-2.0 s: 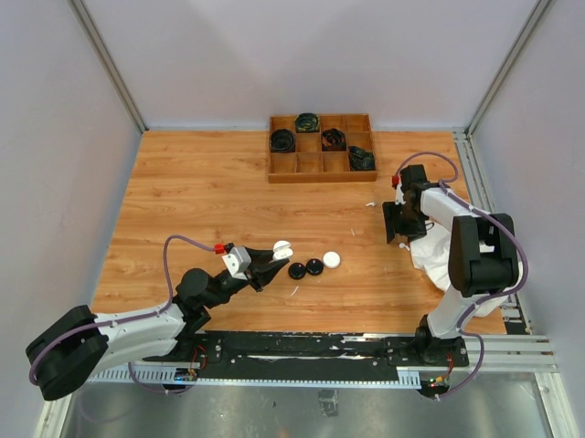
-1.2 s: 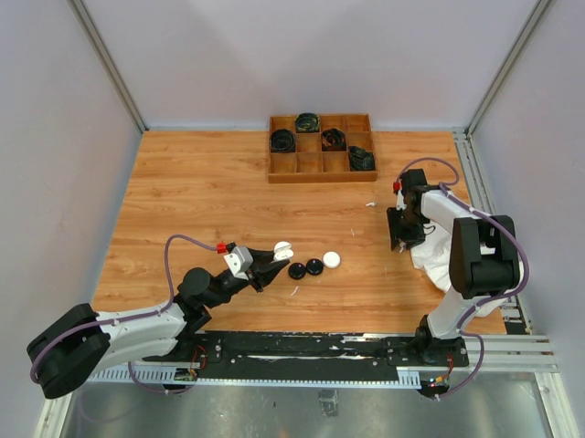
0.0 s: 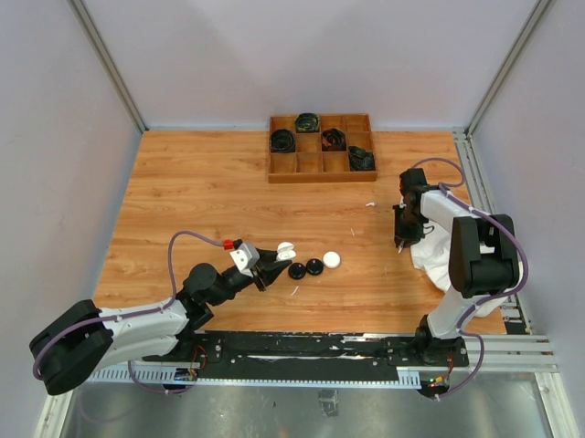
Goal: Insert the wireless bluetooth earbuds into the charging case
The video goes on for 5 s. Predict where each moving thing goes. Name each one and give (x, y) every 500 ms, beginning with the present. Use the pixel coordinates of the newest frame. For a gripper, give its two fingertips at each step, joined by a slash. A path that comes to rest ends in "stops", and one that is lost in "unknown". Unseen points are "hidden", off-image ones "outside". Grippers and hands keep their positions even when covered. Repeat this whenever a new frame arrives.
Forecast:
white earbud: (400, 246) (387, 240) (378, 235) (317, 224) (306, 232) (291, 243) (284, 248) stops
robot's right gripper: (399, 245)/(404, 246) (394, 245)/(399, 245) (362, 221)/(366, 221) (329, 221)/(333, 218) (299, 234)/(303, 230) (287, 245)/(290, 241) (280, 250)/(283, 245) (278, 249)/(281, 244) (278, 251)/(281, 246) (276, 257)/(286, 238) (297, 238)/(313, 218)

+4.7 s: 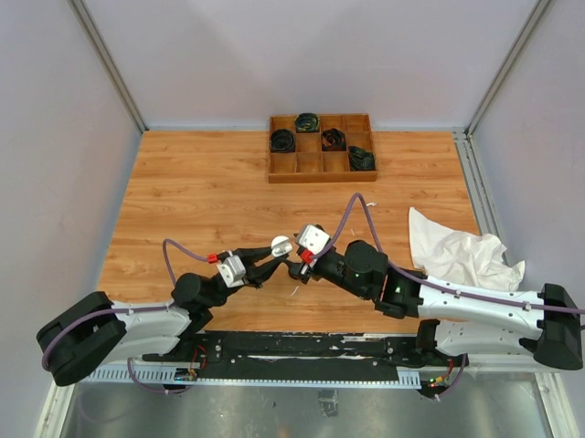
white earbud: (370, 204) hidden hidden hidden (367, 214) (360, 227) hidden hidden hidden (354, 252) (354, 250)
robot's right gripper: (281, 256)/(293, 235) (327, 217)/(347, 204) (369, 210)/(385, 209) (369, 201)/(378, 202) (371, 201)/(376, 201) (363, 220)/(367, 220) (348, 245)/(353, 243) (350, 252)/(359, 247) (348, 248)/(356, 243) (349, 251)/(355, 247) (350, 250)/(354, 248)

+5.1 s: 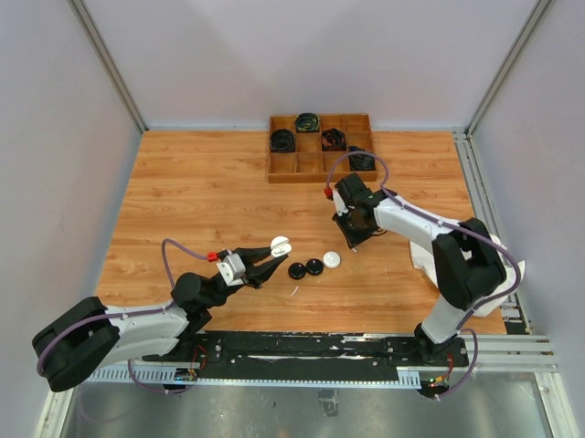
white earbud: (354, 249) hidden (319, 228) (297, 236) (284, 244) (280, 246) (279, 246) (279, 246) (279, 246) (278, 247) (279, 253)
robot's right gripper: (351, 246)/(354, 244) (338, 233)/(342, 231) (319, 231)/(322, 228) (295, 239)/(298, 235) (285, 243)/(287, 238) (280, 246)/(282, 242) (280, 247)/(282, 243) (280, 248)/(282, 243) (280, 248)/(282, 244) (281, 248)/(285, 239) (296, 247)/(306, 225)

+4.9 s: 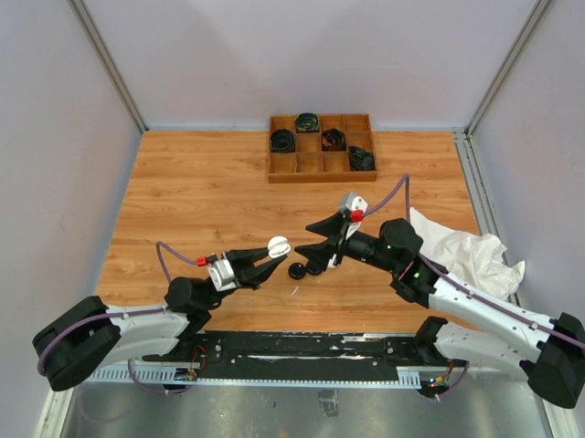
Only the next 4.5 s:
white charging case: (278, 246) (286, 256) (288, 259) (288, 259) (302, 252) (313, 248) (321, 247) stops
white earbud: (281, 249) (289, 259) (290, 262) hidden hidden hidden hidden hidden hidden hidden
white earbud: (277, 250) (284, 261) (286, 263) hidden hidden hidden hidden hidden hidden hidden
robot's left gripper: (282, 246)/(286, 254) (290, 257)/(293, 265) (291, 260)/(294, 267) (290, 256)/(294, 263) (302, 250)/(306, 254) (316, 251)/(321, 253) (320, 252)/(325, 253) (314, 246)/(330, 249) (272, 229)/(296, 229) (218, 210)/(248, 209)
robot's right gripper: (295, 248)/(305, 228) (293, 267)/(295, 232) (291, 280)/(286, 249) (294, 278)/(291, 247) (311, 251)/(332, 226) (341, 244)/(371, 229) (350, 237)/(382, 226) (351, 236)/(383, 225) (351, 235)/(382, 229) (366, 217)/(400, 215)

